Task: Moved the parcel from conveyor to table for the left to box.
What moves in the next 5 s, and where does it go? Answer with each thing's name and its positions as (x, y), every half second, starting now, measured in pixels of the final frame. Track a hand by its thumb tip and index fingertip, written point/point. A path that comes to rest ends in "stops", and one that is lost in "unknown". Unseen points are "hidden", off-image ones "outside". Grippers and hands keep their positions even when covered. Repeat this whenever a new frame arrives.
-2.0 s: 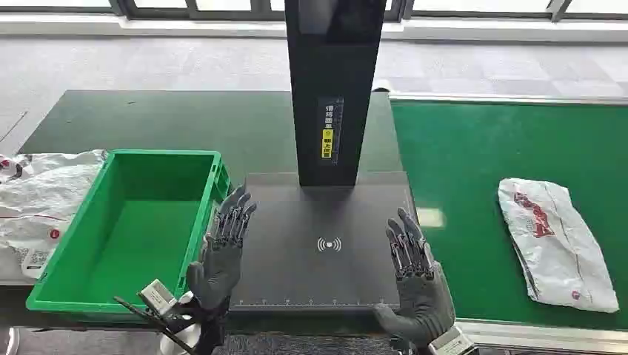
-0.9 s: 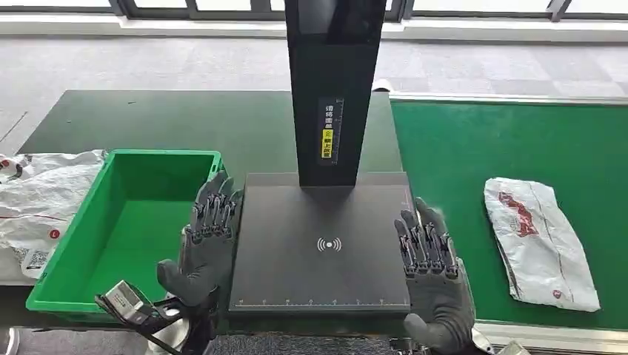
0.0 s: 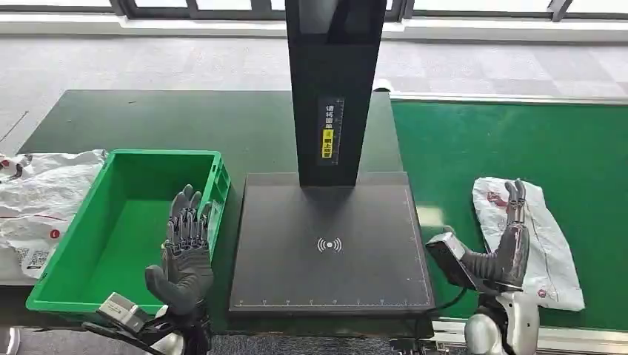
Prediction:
white mailer bag with red print: (527, 244) (519, 243) (511, 242) (504, 239) (500, 234) (470, 204) (404, 178) (361, 197) (331, 212) (308, 224) (300, 234)
white mailer bag with faded red print: hidden hidden (627, 190) (624, 199) (622, 208) (620, 214) (617, 222) (615, 228) (612, 233) (610, 237) (607, 242)
left robot hand: (152, 270)/(187, 186) (155, 269)/(193, 189) (163, 260)/(203, 183) (169, 259)/(209, 184) (167, 259)/(207, 184) (158, 268)/(198, 187) (159, 273)/(199, 190) (160, 269)/(199, 190) (160, 267)/(199, 191) (160, 267)/(197, 191) (159, 268)/(191, 192)
right robot hand: (446, 232)/(519, 180) (470, 226)/(541, 197) (473, 249)/(545, 246) (477, 259)/(536, 260) (484, 267)/(516, 265) (485, 230)/(503, 221) (423, 225)/(443, 212) (357, 242)/(371, 227) (332, 252)/(341, 239) (321, 261)/(326, 245) (320, 276)/(331, 228)

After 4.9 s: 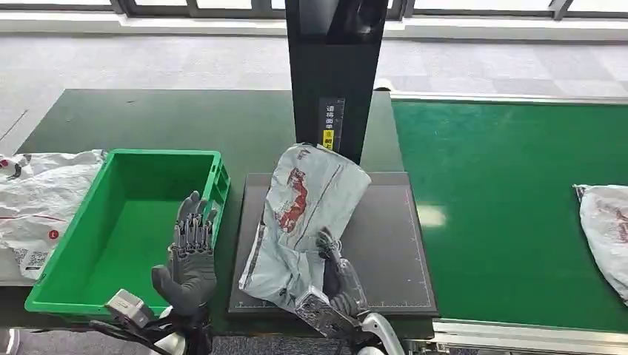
white mailer bag with red print: (300, 228) (297, 258) (298, 257) (298, 256) (297, 254) (295, 252) (288, 239) (239, 215) (177, 200) (140, 197) (152, 214)
white mailer bag with faded red print: (607, 241) (605, 244) (603, 246) (600, 247) (596, 248) (592, 248) (587, 248) (581, 248) (575, 250) (570, 253) (563, 254)
left robot hand: (158, 270)/(194, 192) (164, 262)/(178, 193) (227, 285)/(242, 214) (290, 309)/(307, 235) (297, 297)/(306, 247) (303, 286)/(305, 259) (285, 263)/(282, 246) (228, 241)/(221, 226) (168, 216)/(156, 203) (134, 197)/(117, 184) (135, 198)/(85, 176)
right robot hand: (320, 274)/(324, 232) (318, 285)/(361, 209) (338, 293)/(393, 204) (357, 301)/(426, 199) (360, 301)/(428, 200) (362, 302)/(431, 201) (365, 301)/(434, 200) stops

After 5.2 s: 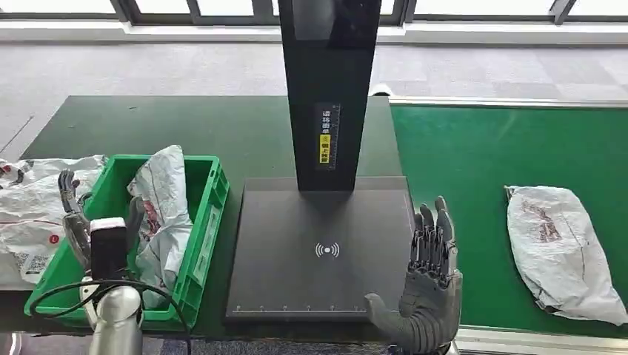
white mailer bag with faded red print: (560, 254) (554, 253) (548, 253) (540, 252) (533, 252) (526, 252) (518, 251) (513, 246) (509, 237) (485, 212) (418, 181)
left robot hand: (137, 200)/(67, 172) (100, 240)/(59, 195) (107, 253)/(87, 194) (127, 243)/(114, 185) (136, 236)/(127, 180) (136, 236)/(127, 180) (138, 234)/(129, 179) (144, 233)/(137, 180) (141, 238)/(134, 183) (135, 247)/(129, 189) (131, 250)/(127, 193)
right robot hand: (370, 297)/(440, 197) (389, 277)/(471, 197) (434, 252)/(516, 204) (466, 250)/(543, 224) (478, 252)/(554, 238) (478, 250)/(557, 242) (490, 257)/(568, 262) (486, 265)/(541, 275) (487, 265)/(520, 271) (491, 256)/(512, 245) (443, 251)/(466, 234)

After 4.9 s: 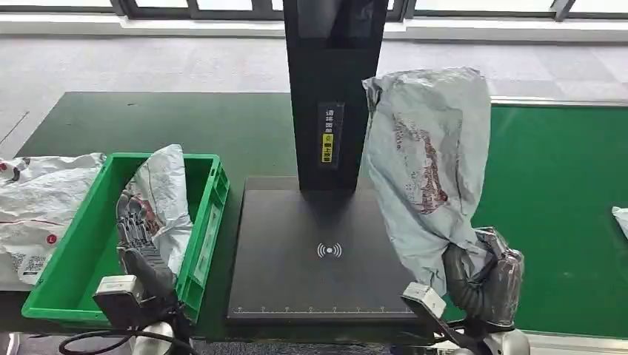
white mailer bag with faded red print: (429, 175) (375, 205) (337, 229) (323, 241) (312, 251) (314, 253) (314, 253) (310, 251) (293, 240) (275, 229) (257, 220)
crumpled white mailer with dark red print: (622, 221) (619, 225) (616, 229) (614, 234) (612, 238) (610, 245) (607, 251) (604, 256) (601, 259) (598, 261) (595, 263)
left robot hand: (129, 252)/(125, 194) (139, 242)/(134, 186) (143, 237)/(138, 182) (140, 242)/(133, 185) (141, 245)/(134, 185) (191, 250)/(184, 185) (327, 299)/(319, 220) (325, 313)/(341, 250) (307, 297)/(317, 246) (288, 282)/(293, 242) (269, 270)/(269, 237)
right robot hand: (452, 249)/(477, 232) (405, 259)/(425, 240) (375, 268)/(391, 242) (369, 275)/(384, 233) (362, 282)/(380, 223) (349, 284)/(386, 211) (354, 292)/(389, 205) stops

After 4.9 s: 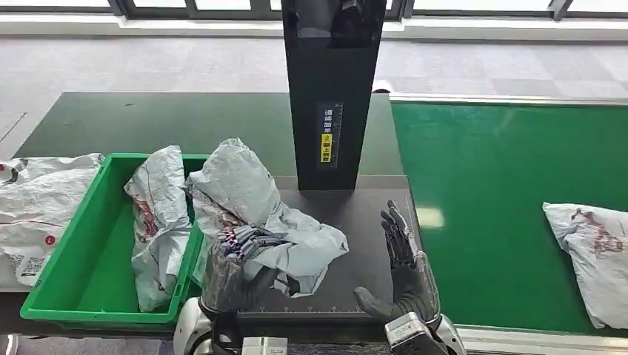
white mailer bag with faded red print: (261, 221) (224, 215) (138, 208) (141, 217) (152, 221) (163, 225) stops
crumpled white mailer with dark red print: (596, 263) (592, 264) (587, 264) (584, 266) (579, 266) (574, 266) (568, 266) (562, 266) (557, 266) (551, 265) (541, 262)
left robot hand: (274, 270)/(274, 238) (232, 263)/(225, 228) (142, 224)/(103, 207) (130, 214)/(88, 203) (117, 223)/(79, 198) (105, 231)/(70, 193) (113, 251)/(101, 185) (117, 253)/(106, 183) (120, 250)/(111, 184) (122, 248)/(115, 184) (123, 248)/(118, 185)
right robot hand: (358, 292)/(391, 201) (359, 292)/(392, 202) (361, 296)/(397, 206) (361, 294)/(400, 205) (366, 284)/(410, 202) (371, 275)/(421, 199) (458, 250)/(541, 211) (488, 248)/(567, 230) (498, 256)/(582, 253) (501, 262)/(586, 268) (496, 261)/(567, 272)

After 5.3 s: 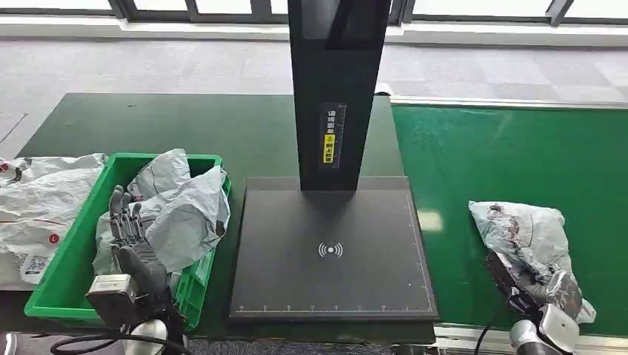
crumpled white mailer with dark red print: (533, 258) (469, 235) (406, 212) (350, 197) (324, 216) (314, 230) (313, 230) (315, 232) (320, 237) (325, 242) (328, 245)
left robot hand: (124, 250)/(119, 186) (130, 245)/(125, 183) (136, 240)/(132, 179) (144, 234)/(141, 175) (157, 229)/(156, 172) (157, 233)/(156, 176) (154, 238)/(153, 179) (170, 245)/(167, 184) (211, 253)/(208, 191) (252, 262)/(248, 198) (277, 267)/(273, 202)
right robot hand: (493, 256)/(551, 275) (456, 249)/(503, 252) (420, 241)/(455, 229) (385, 236)/(409, 212) (354, 242)/(377, 213) (335, 253)/(367, 192) (335, 254)/(364, 192) (338, 258)/(369, 194) (346, 265)/(385, 200) (354, 273)/(401, 206) (359, 278)/(410, 209)

